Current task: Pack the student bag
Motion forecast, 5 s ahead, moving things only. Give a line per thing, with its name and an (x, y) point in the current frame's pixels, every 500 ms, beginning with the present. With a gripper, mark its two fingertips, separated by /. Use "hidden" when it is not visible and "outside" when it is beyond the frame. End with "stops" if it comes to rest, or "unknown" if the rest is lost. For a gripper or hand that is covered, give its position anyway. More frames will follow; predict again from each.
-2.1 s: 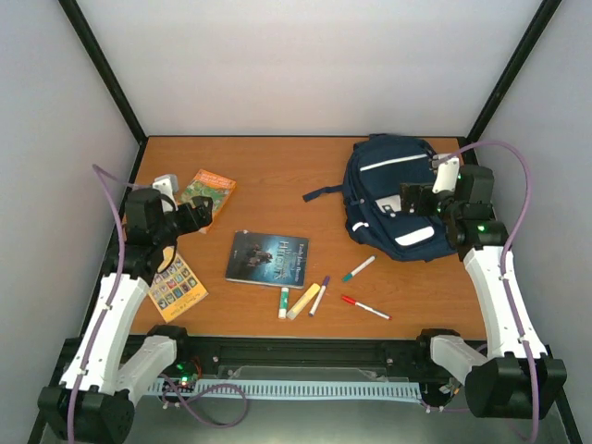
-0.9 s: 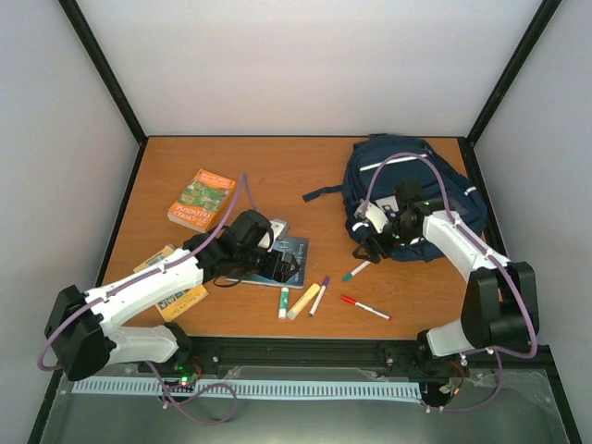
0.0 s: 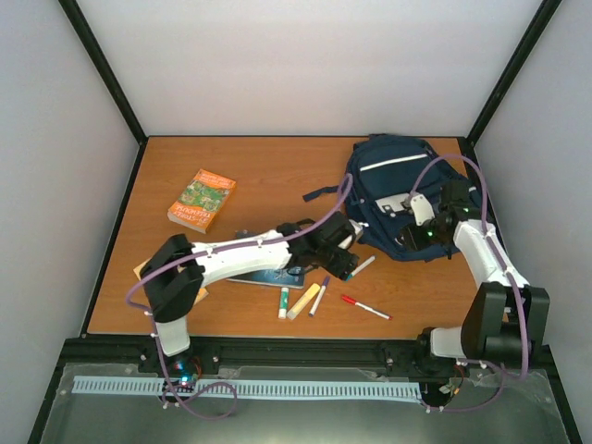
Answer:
white marker with green cap: (359, 268) hidden hidden hidden (388, 295) (388, 295) (387, 293) (358, 279) (323, 265) (318, 264) (318, 264)
white marker with purple cap: (319, 296) (319, 296) (319, 296) (318, 299) (317, 302) (317, 302) (317, 302) (320, 300) (326, 298) (332, 296) (332, 296)
robot's left gripper: (335, 254)/(355, 267) (344, 265)/(356, 276) (350, 267)/(356, 273) (334, 273)/(334, 273) (336, 268)/(353, 282) (375, 284)/(390, 305) (382, 286)/(390, 297) (370, 282)/(374, 286) (319, 262)/(322, 264) (313, 247)/(334, 259) (300, 237)/(330, 252)
robot's right gripper: (398, 239)/(413, 233) (399, 232)/(414, 227) (405, 229)/(419, 226) (404, 229)/(417, 226) (403, 230)/(419, 227) (427, 228)/(446, 228) (425, 231)/(442, 231) (424, 231)/(441, 231) (424, 231)/(441, 231) (404, 242)/(421, 236) (371, 232)/(388, 217)

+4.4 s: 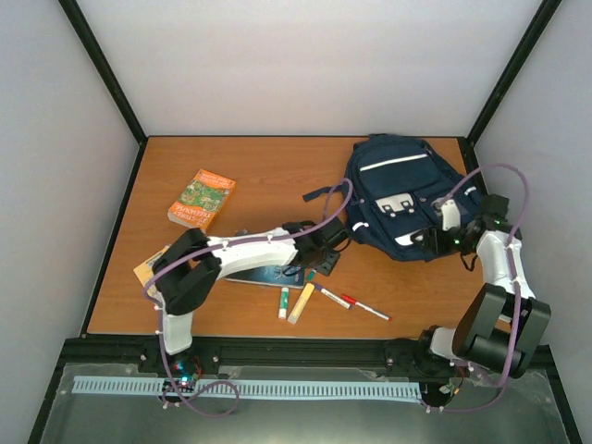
navy blue backpack: (409, 199) (412, 201) (414, 204) (412, 216) (412, 224) (412, 224) (409, 222) (403, 215) (396, 208) (393, 207) (388, 205)
robot's left gripper: (312, 252)/(330, 262) (304, 235)/(334, 251) (292, 237)/(323, 251) (293, 238)/(324, 252) (307, 210)/(337, 217) (327, 192)/(351, 193) (343, 211)/(354, 211) (356, 235)/(363, 236) (346, 251)/(367, 261) (306, 206)/(330, 208) (320, 211)/(339, 211)
robot's right gripper: (411, 238)/(428, 235) (375, 232)/(392, 218) (377, 235)/(388, 223) (402, 272)/(405, 261) (421, 260)/(430, 237) (437, 276)/(460, 261) (446, 285)/(466, 273) (461, 237)/(481, 229) (459, 226)/(483, 219) (445, 250)/(469, 243) (425, 266)/(444, 259)

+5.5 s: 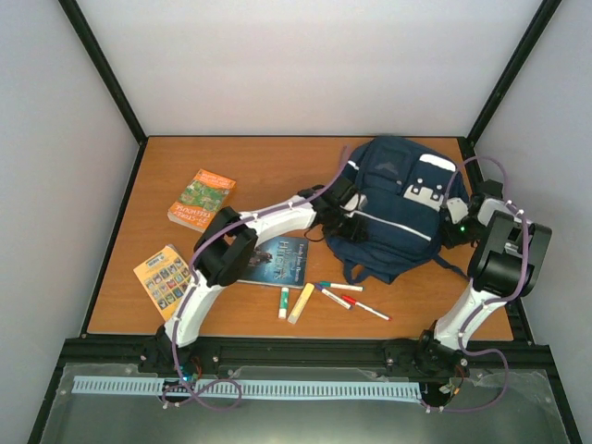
navy blue backpack: (395, 208) (390, 214) (381, 225) stops
robot's left gripper: (350, 235)/(368, 240) (355, 251)/(373, 258) (351, 268)/(370, 280) (304, 249)/(334, 264) (250, 249)/(284, 257) (220, 259)/(254, 252) (234, 276)/(261, 262) (241, 282)/(264, 268) (236, 259)/(264, 246) (224, 241)/(255, 232) (226, 247)/(256, 238)
robot's right gripper: (439, 243)/(458, 237) (439, 237)/(458, 232) (440, 235)/(460, 231) (427, 218)/(450, 205) (350, 235)/(362, 216) (304, 242)/(312, 225) (291, 242)/(299, 229) (294, 249)/(302, 236) (299, 247)/(309, 232) (312, 262)/(322, 250) (301, 269)/(312, 259)

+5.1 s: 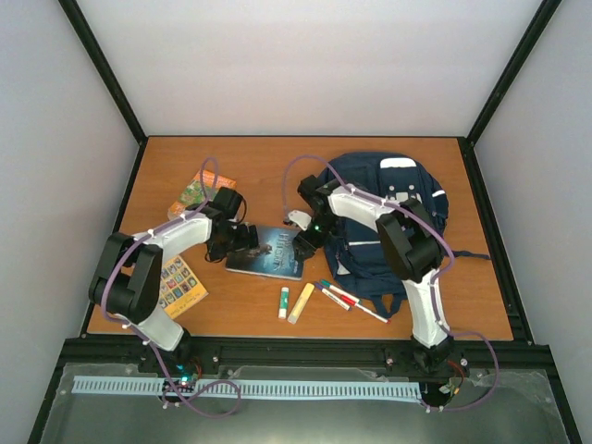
dark blue book: (265, 251) (263, 243) (261, 236) (257, 236) (258, 237) (264, 237) (269, 239) (271, 238) (274, 239) (275, 234) (275, 233)
robot's left gripper: (226, 254)/(257, 246) (237, 270)/(267, 263) (226, 253)/(258, 245) (226, 233)/(254, 225) (229, 238)/(258, 231) (241, 251)/(267, 245) (235, 250)/(258, 242) (247, 249)/(266, 238) (251, 252)/(267, 239) (253, 240)/(266, 226) (261, 243)/(272, 231)
robot's right gripper: (297, 261)/(308, 250) (272, 213)/(284, 202) (283, 202)/(297, 192) (284, 230)/(297, 225) (281, 239)/(293, 235) (282, 238)/(295, 234) (288, 234)/(299, 232) (288, 236)/(297, 235) stops

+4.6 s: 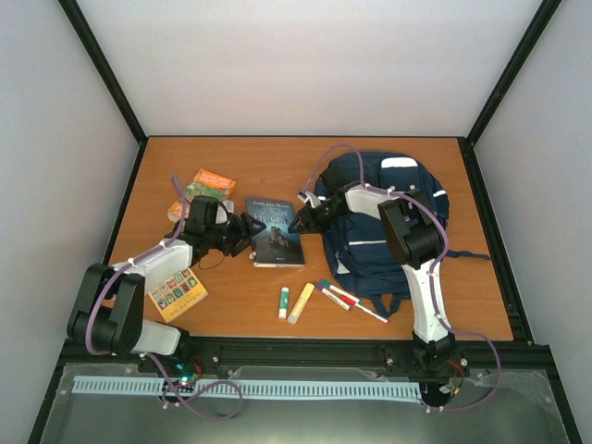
dark blue book: (275, 232) (275, 233) (273, 232) (281, 229) (290, 244) (297, 273) (299, 280) (307, 273) (315, 262) (320, 254) (311, 265)
robot's left gripper: (254, 240)/(267, 226) (262, 242)/(271, 232) (262, 239)/(265, 235) (260, 225)/(264, 223) (273, 252)/(277, 254) (276, 276)/(279, 280) (277, 282)/(279, 286) (282, 274)/(285, 285) (284, 265)/(286, 276) (287, 272)/(288, 277) (281, 281)/(283, 284)
robot's right gripper: (288, 233)/(295, 234) (287, 233)/(294, 235) (286, 233)/(294, 234) (301, 200)/(312, 196) (331, 211)/(337, 191) (327, 250)/(323, 234) (320, 258)/(317, 249) (324, 251)/(322, 247) (333, 237)/(332, 233) (335, 227)/(334, 223) (352, 207)/(355, 196)

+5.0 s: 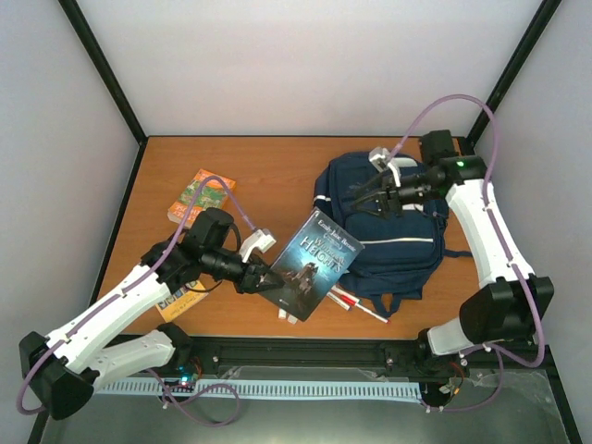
navy blue backpack: (381, 225) (381, 225) (381, 225) (381, 225) (378, 221) (376, 216) (374, 211) (373, 209) (373, 208) (376, 209) (380, 212)
dark blue book: (311, 265) (301, 251) (299, 249) (299, 253) (304, 253) (315, 257) (332, 279) (353, 260) (369, 245) (374, 238) (379, 233)
robot's left gripper: (281, 281)/(283, 284) (277, 269)/(281, 270) (278, 270)/(282, 271) (277, 275)/(281, 276) (278, 275)/(282, 276) (292, 274)/(295, 274) (304, 297)/(307, 298) (324, 285)/(327, 285) (351, 252)/(355, 251) (354, 242)/(357, 241) (362, 234)/(366, 232)
robot's right gripper: (351, 207)/(354, 196) (387, 260)/(393, 246) (402, 288)/(406, 273) (403, 282)/(407, 265) (399, 257)/(399, 255) (394, 215)/(395, 214) (390, 197)/(391, 196) (388, 188)/(389, 187) (381, 190)/(382, 189) (380, 195)/(381, 194) (377, 215)/(378, 214)

